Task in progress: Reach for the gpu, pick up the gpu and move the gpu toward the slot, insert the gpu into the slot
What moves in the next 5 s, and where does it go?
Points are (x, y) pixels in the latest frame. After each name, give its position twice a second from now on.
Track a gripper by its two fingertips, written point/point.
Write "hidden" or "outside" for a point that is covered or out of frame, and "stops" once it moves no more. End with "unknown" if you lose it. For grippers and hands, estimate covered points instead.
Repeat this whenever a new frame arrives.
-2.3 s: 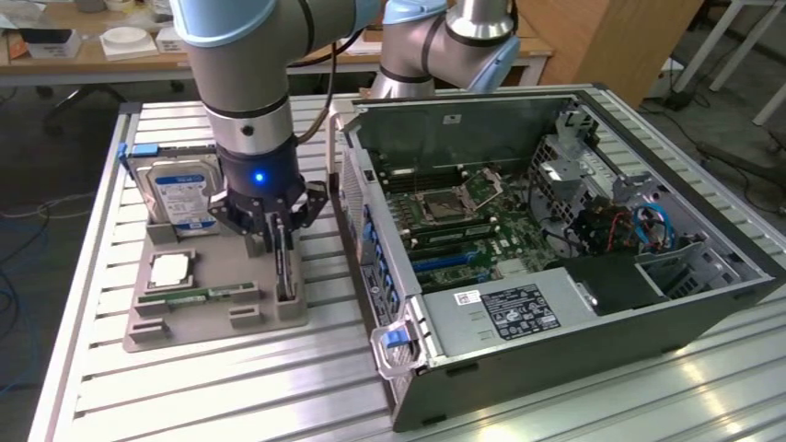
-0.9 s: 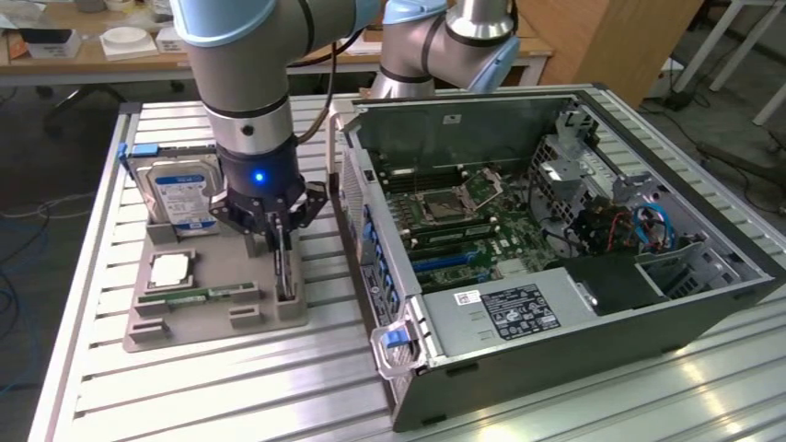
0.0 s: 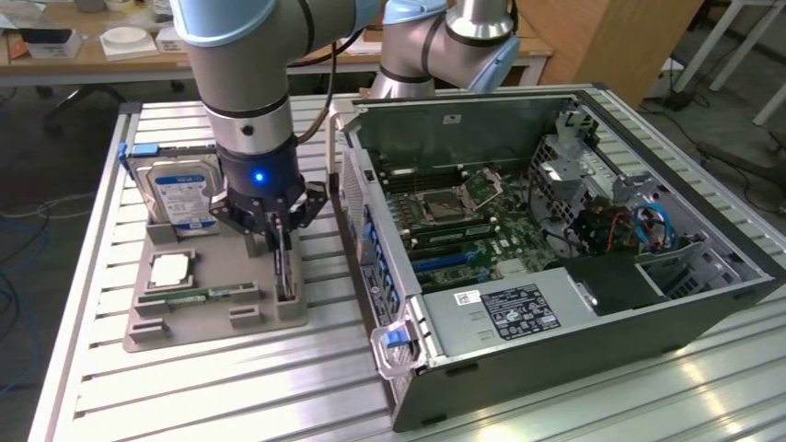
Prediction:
graphics card: (282, 260) (282, 259) (282, 257) (281, 254) (280, 251) (280, 249) stops
gripper: (287, 248)/(275, 249) (287, 246)/(274, 247) (286, 244)/(274, 246) (286, 241)/(274, 242) (286, 238)/(273, 239) (285, 235)/(273, 236) (285, 232)/(272, 234) stops

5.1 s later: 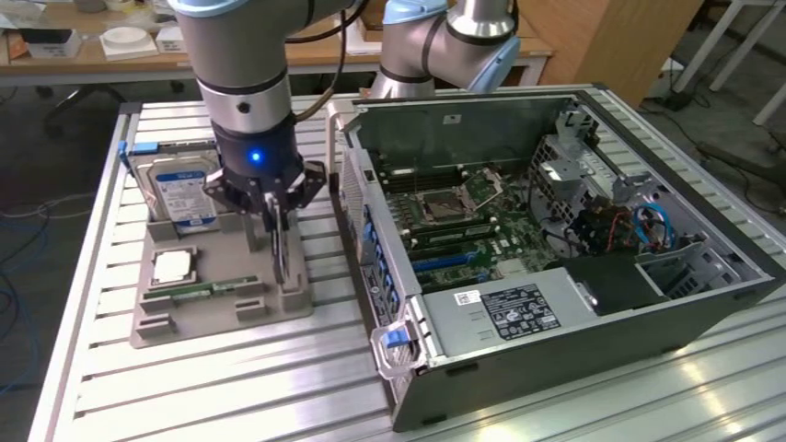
graphics card: (279, 243) (279, 242) (279, 240) (279, 238) (278, 235) (278, 234) (278, 231) (277, 229) (277, 226) stops
gripper: (284, 228)/(272, 230) (285, 232)/(272, 234) (285, 232)/(272, 233) (284, 229)/(272, 230) (284, 225)/(271, 226) (284, 224)/(271, 225) (284, 222)/(271, 223) (283, 218)/(270, 219) (283, 216)/(269, 217) stops

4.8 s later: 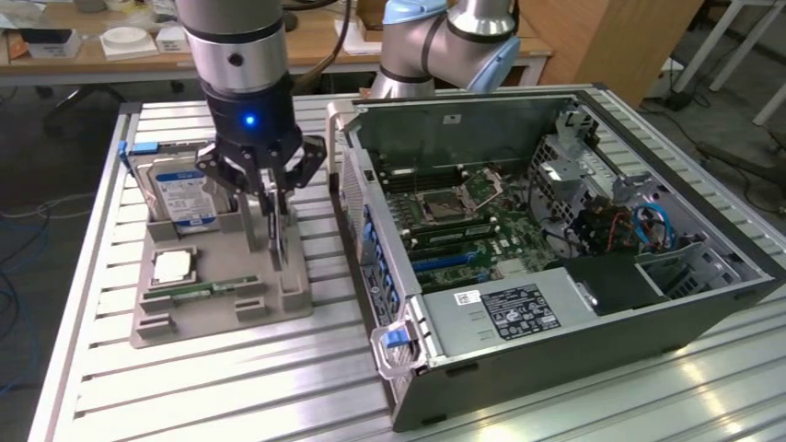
graphics card: (276, 222) (276, 219) (275, 216) (274, 210) (273, 205) (272, 198) (271, 189) (270, 179) (269, 169) (268, 160) (267, 150)
gripper: (283, 213)/(269, 214) (282, 209)/(269, 211) (282, 206)/(268, 207) (281, 202)/(267, 203) (280, 196)/(266, 197) (279, 189)/(265, 190) (279, 181)/(264, 182) (277, 172)/(262, 173) (276, 162)/(261, 163) (275, 152)/(259, 153) (273, 142)/(258, 143)

